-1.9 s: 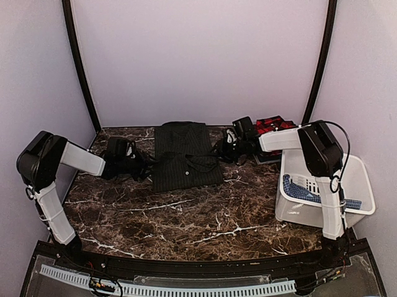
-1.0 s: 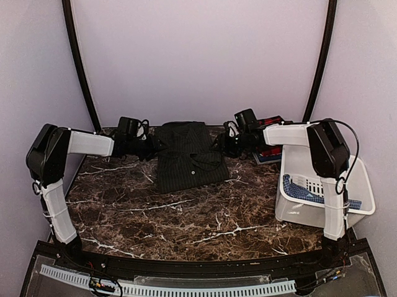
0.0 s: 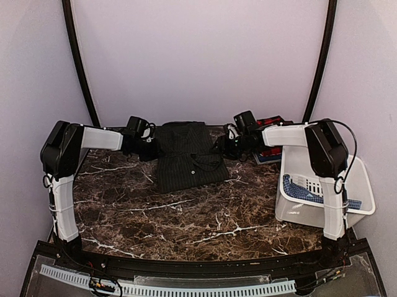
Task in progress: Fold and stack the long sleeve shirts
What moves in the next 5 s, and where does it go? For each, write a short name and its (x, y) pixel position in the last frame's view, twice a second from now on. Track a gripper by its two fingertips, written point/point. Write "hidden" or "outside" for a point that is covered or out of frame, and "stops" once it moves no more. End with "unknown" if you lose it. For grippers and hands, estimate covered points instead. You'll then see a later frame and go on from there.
robot's left gripper: (162, 155)/(164, 154) (161, 153)/(162, 153) (158, 157)/(163, 154) (153, 148)/(161, 144) (166, 145)/(174, 141) (175, 163)/(182, 159) (179, 170)/(186, 167) stops
robot's right gripper: (211, 151)/(220, 156) (213, 154)/(222, 158) (214, 150)/(224, 153) (201, 168)/(207, 167) (197, 171)/(203, 170) (196, 150)/(204, 149) (190, 139)/(199, 138) (197, 154)/(203, 155) (188, 161)/(195, 161) (179, 153)/(187, 154) (179, 139)/(185, 141)

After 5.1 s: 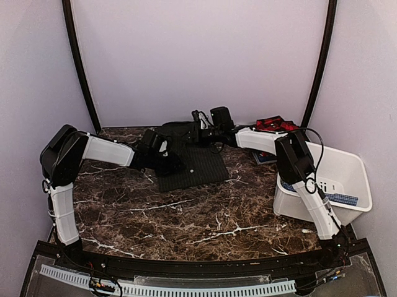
robot's left gripper: (179, 171)/(185, 168) (181, 164)/(187, 161) (178, 144)/(187, 141) (179, 151)/(185, 150) (179, 150)/(179, 150) (179, 145)/(180, 145) (187, 149)/(193, 147) (185, 141)/(193, 138) (176, 140)/(179, 139) (186, 150)/(187, 150) (193, 154)/(195, 153)
robot's right gripper: (180, 139)/(186, 141) (183, 138)/(191, 141) (195, 132)/(204, 134) (198, 139)/(208, 140) (196, 141)/(206, 142) (197, 143)/(207, 144) (201, 148)/(212, 149) (204, 146)/(215, 146) (207, 146)/(218, 146) (209, 147)/(220, 146) (209, 152)/(221, 151)

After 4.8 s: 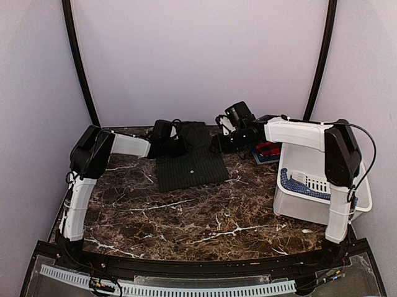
dark pinstriped shirt: (189, 158) (189, 158) (189, 158) (191, 161) (193, 163) (193, 163) (189, 166) (178, 175) stops
robot's left gripper: (192, 148)/(194, 147) (194, 152)/(197, 150) (181, 135)/(186, 132) (153, 187)/(158, 184) (150, 195)/(156, 192) (154, 196)/(159, 194) (153, 197)/(153, 197) (140, 209)/(140, 208) stops
robot's right gripper: (209, 150)/(221, 150) (208, 159)/(220, 157) (218, 177)/(227, 175) (218, 190)/(228, 188) (224, 192)/(234, 190) (225, 194)/(232, 193) (224, 196)/(231, 195) (218, 210)/(224, 207) (213, 212)/(218, 209) (213, 212)/(213, 212) (217, 212)/(217, 212)

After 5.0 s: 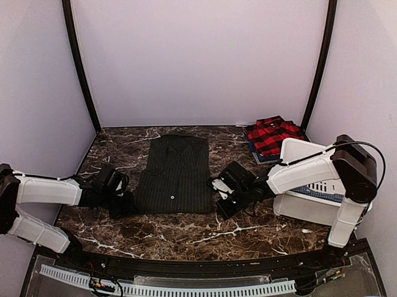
dark pinstriped shirt: (176, 177) (176, 177) (176, 177) (177, 179) (178, 179) (178, 179) (179, 180) (181, 173) (183, 167) (182, 174) (183, 185)
robot's left gripper: (137, 211)/(138, 211) (138, 212)/(139, 212) (139, 212)/(140, 211) (144, 216)/(145, 216) (145, 218)/(146, 218) (146, 218)/(146, 218) (143, 217)/(144, 217) (144, 187)/(144, 187) (149, 157)/(149, 157) (156, 163)/(156, 163) (146, 182)/(146, 181)
robot's right gripper: (218, 212)/(218, 212) (214, 213)/(217, 211) (208, 214)/(213, 210) (214, 211)/(220, 209) (217, 210)/(223, 209) (216, 209)/(217, 209) (220, 204)/(220, 204) (214, 167)/(214, 167) (201, 137)/(201, 137) (206, 159)/(206, 159) (210, 182)/(210, 182)

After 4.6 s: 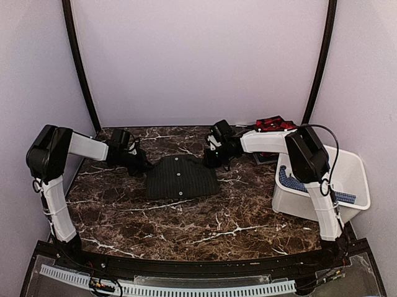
dark pinstriped shirt: (182, 179) (183, 187) (185, 196) stops
robot's left gripper: (154, 168)/(154, 168) (144, 183)/(145, 183) (146, 180)/(148, 178) (142, 170)/(149, 165) (173, 185)/(177, 183) (178, 177)/(182, 175) (177, 173)/(182, 171) (175, 212)/(179, 210) (168, 207)/(174, 206) (155, 223)/(161, 221) (140, 205)/(147, 201)
robot's right gripper: (205, 165)/(205, 165) (212, 180)/(212, 180) (218, 173)/(220, 172) (209, 171)/(217, 169) (202, 179)/(208, 177) (208, 174)/(214, 173) (210, 173)/(216, 172) (209, 168)/(215, 167) (197, 185)/(204, 183) (215, 212)/(222, 209) (218, 211)/(226, 207)

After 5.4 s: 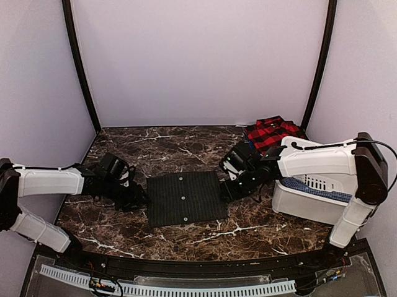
dark pinstriped shirt: (185, 199) (185, 199) (191, 198) (188, 197) (174, 189) (161, 184) (154, 176) (154, 174) (154, 172) (154, 172) (174, 192)
robot's left gripper: (141, 207)/(151, 201) (147, 209)/(156, 204) (157, 206)/(161, 203) (158, 204)/(159, 204) (143, 188)/(143, 188) (132, 179)/(133, 179) (137, 154)/(137, 154) (165, 150)/(166, 150) (165, 157)/(166, 157) (163, 159)/(163, 159) (193, 181)/(198, 177)
robot's right gripper: (222, 198)/(233, 194) (224, 182)/(237, 179) (224, 179)/(236, 176) (221, 181)/(234, 178) (208, 185)/(219, 181) (193, 191)/(202, 188) (172, 194)/(179, 191) (153, 191)/(159, 190) (158, 189)/(163, 190) (166, 180)/(173, 182) (193, 140)/(205, 143)

